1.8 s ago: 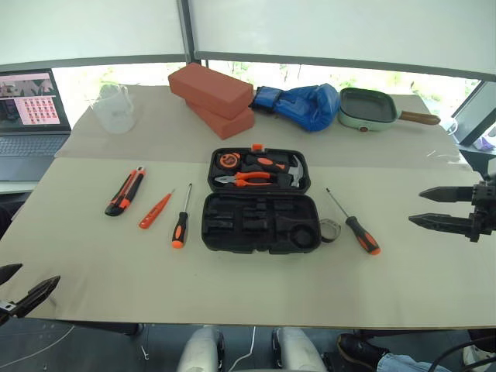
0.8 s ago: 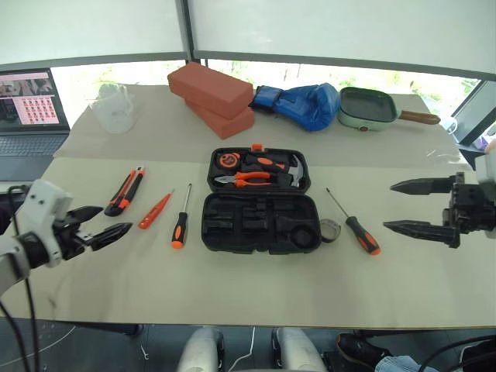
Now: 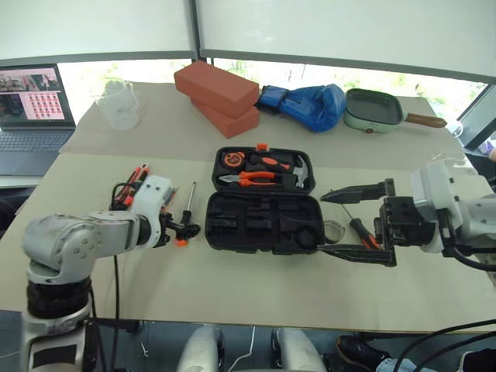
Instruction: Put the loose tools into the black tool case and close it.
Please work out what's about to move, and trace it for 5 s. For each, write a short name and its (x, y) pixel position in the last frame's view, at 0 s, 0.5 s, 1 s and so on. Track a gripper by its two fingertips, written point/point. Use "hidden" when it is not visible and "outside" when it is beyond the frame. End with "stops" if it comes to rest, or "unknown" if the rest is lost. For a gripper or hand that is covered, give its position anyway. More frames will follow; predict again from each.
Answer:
black and orange flathead screwdriver: (186, 219) (189, 217) (212, 211) (240, 203) (257, 197) (258, 198) (258, 201) (259, 199) (259, 198) stops
left gripper: (177, 226)/(200, 229) (181, 225)/(193, 227) (200, 215)/(207, 219) (224, 202)/(225, 208) (239, 194)/(236, 202) (241, 195)/(238, 203) (243, 198)/(240, 206) (248, 197)/(245, 204) (253, 195)/(250, 201) (254, 195)/(251, 200) (254, 187)/(251, 191)
right gripper: (320, 198)/(317, 247) (312, 193)/(307, 241) (320, 193)/(311, 238) (332, 196)/(319, 234) (340, 196)/(323, 231) (341, 193)/(323, 226) (341, 191)/(322, 224) (340, 196)/(321, 229) (339, 201)/(319, 233) (339, 204)/(319, 236) (339, 205)/(319, 238)

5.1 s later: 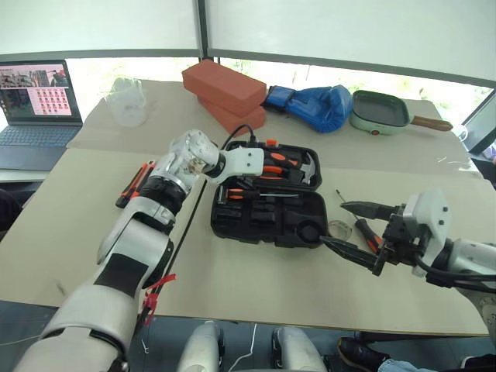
black and orange Phillips screwdriver: (365, 229) (363, 229) (361, 229) (359, 228) (362, 230) (354, 222) (300, 190) (279, 200) (277, 202) (277, 205) (279, 205)
left gripper: (254, 185)/(251, 189) (243, 193)/(240, 209) (231, 200)/(228, 229) (227, 205)/(226, 243) (224, 198)/(229, 234) (207, 197)/(217, 232) (197, 198)/(210, 232) (198, 197)/(211, 231) (199, 196)/(212, 231) (201, 195)/(214, 229) (198, 192)/(212, 227)
right gripper: (339, 205)/(319, 238) (391, 237)/(365, 261) (443, 268)/(410, 284) (453, 272)/(419, 284) (388, 243)/(366, 253) (371, 230)/(360, 237) (320, 191)/(318, 204) (295, 194)/(297, 207) (292, 194)/(295, 208) (292, 186)/(291, 212) (273, 191)/(271, 198)

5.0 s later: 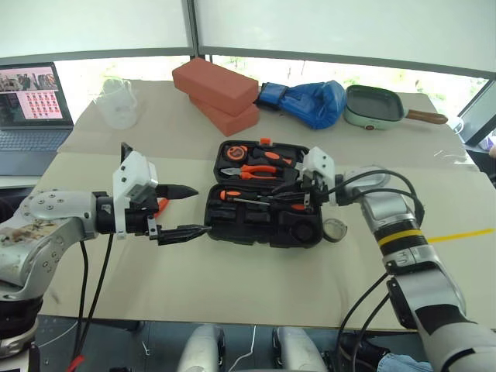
orange voltage tester pen: (157, 209) (156, 209) (156, 210) (158, 211) (159, 211) (157, 210) (155, 211) (156, 210) (162, 206) (161, 200) (191, 203)
left gripper: (198, 192)/(212, 227) (197, 192)/(211, 227) (200, 191)/(213, 226) (203, 190)/(216, 225) (204, 191)/(216, 224) (199, 191)/(213, 223) (135, 220)/(159, 242) (127, 211)/(151, 230) (143, 204)/(166, 217) (152, 201)/(164, 206) (182, 202)/(188, 207)
right gripper: (273, 191)/(271, 198) (262, 198)/(265, 202) (259, 200)/(262, 203) (258, 201)/(262, 205) (266, 195)/(269, 200) (281, 177)/(281, 184) (306, 187)/(303, 226) (298, 194)/(295, 238) (290, 203)/(286, 250) (293, 205)/(287, 250) (304, 207)/(294, 250)

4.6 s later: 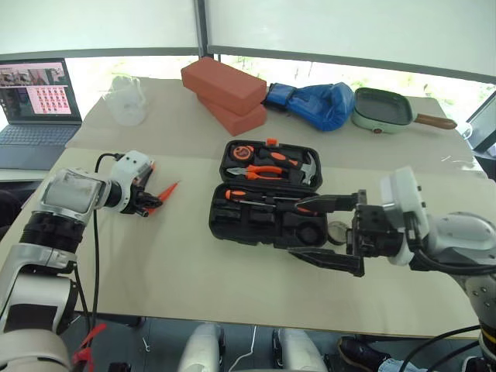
orange voltage tester pen: (160, 199) (198, 204) (236, 208) (249, 209) stops
left gripper: (153, 200)/(162, 204) (190, 202)/(194, 207) (227, 204)/(226, 211) (240, 203)/(238, 211) (243, 203)/(241, 208) (245, 202)/(244, 206) (248, 202)/(247, 206) (248, 203)/(247, 207) (245, 203)/(244, 207) (238, 202)/(237, 206) (235, 202)/(234, 205)
right gripper: (295, 205)/(288, 250) (307, 208)/(296, 250) (319, 211)/(304, 251) (323, 213)/(306, 251) (321, 209)/(305, 247) (320, 206)/(303, 243) (320, 205)/(302, 240) (319, 205)/(302, 241) (320, 206)/(302, 242) stops

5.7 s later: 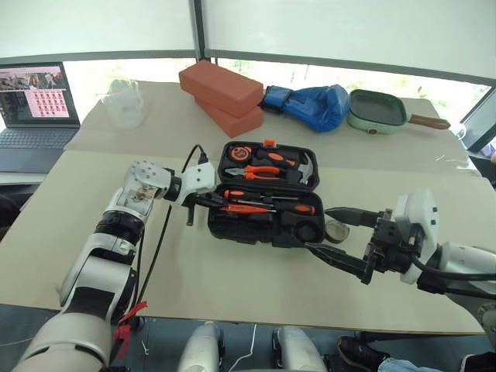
orange and black utility knife: hidden (134, 185) (134, 185) hidden hidden (130, 187) (132, 187) (133, 186) (163, 195) (209, 212) (248, 225)
left gripper: (229, 202)/(228, 205) (243, 203)/(241, 206) (238, 204)/(236, 208) (226, 202)/(223, 206) (209, 201)/(211, 208) (109, 211)/(130, 229) (101, 204)/(122, 211) (123, 191)/(139, 195) (153, 197)/(165, 204) (196, 210)/(200, 220) (232, 219)/(229, 232)
right gripper: (323, 211)/(305, 243) (325, 211)/(305, 244) (325, 213)/(305, 245) (324, 215)/(304, 246) (320, 208)/(300, 240) (296, 188)/(285, 225) (285, 198)/(275, 237) (283, 202)/(272, 241) (290, 203)/(278, 241) (301, 205)/(285, 242) (309, 207)/(292, 242)

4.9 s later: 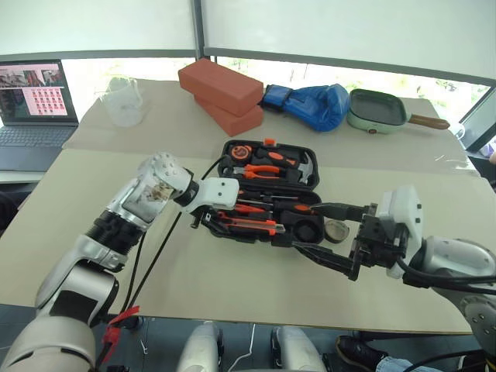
left gripper: (230, 219)/(227, 232) (232, 214)/(232, 233) (230, 209)/(232, 227) (233, 215)/(230, 219) (232, 219)/(229, 224) (247, 223)/(244, 227) (265, 227)/(261, 231) (266, 226)/(262, 230) (270, 223)/(266, 227) (266, 219)/(262, 223) (256, 216)/(252, 220)
right gripper: (309, 207)/(291, 243) (310, 207)/(292, 242) (311, 209)/(292, 244) (312, 209)/(293, 244) (312, 208)/(293, 243) (313, 210)/(295, 244) (317, 214)/(298, 246) (319, 217)/(300, 248) (319, 215)/(300, 247) (319, 211)/(300, 244) (320, 206)/(301, 239)

